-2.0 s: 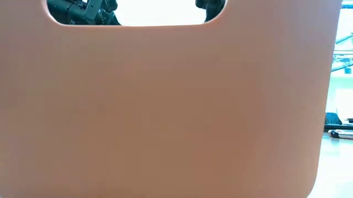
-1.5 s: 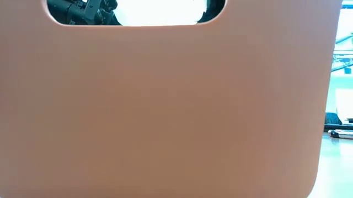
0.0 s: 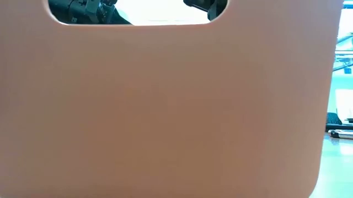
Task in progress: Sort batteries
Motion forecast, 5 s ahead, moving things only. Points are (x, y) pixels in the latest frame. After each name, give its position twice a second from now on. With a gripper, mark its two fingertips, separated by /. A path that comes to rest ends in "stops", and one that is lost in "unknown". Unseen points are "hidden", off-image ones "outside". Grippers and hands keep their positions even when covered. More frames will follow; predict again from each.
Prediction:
white marker with black end: (343, 135) (343, 135) (343, 135) (343, 135) (343, 135) (344, 135) (345, 135) (345, 136) (339, 136) (329, 137) hidden
right gripper: outside outside outside outside (324, 124)/(291, 124) (331, 130)/(299, 130) (331, 136)/(300, 136) (332, 137)/(302, 137) (324, 138)/(299, 138) outside outside

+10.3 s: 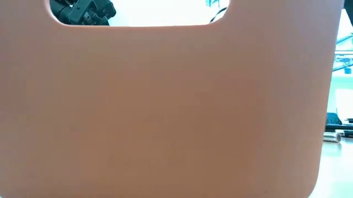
white marker with black end: (329, 137) (334, 136) (339, 136) (344, 135) (347, 135) stops

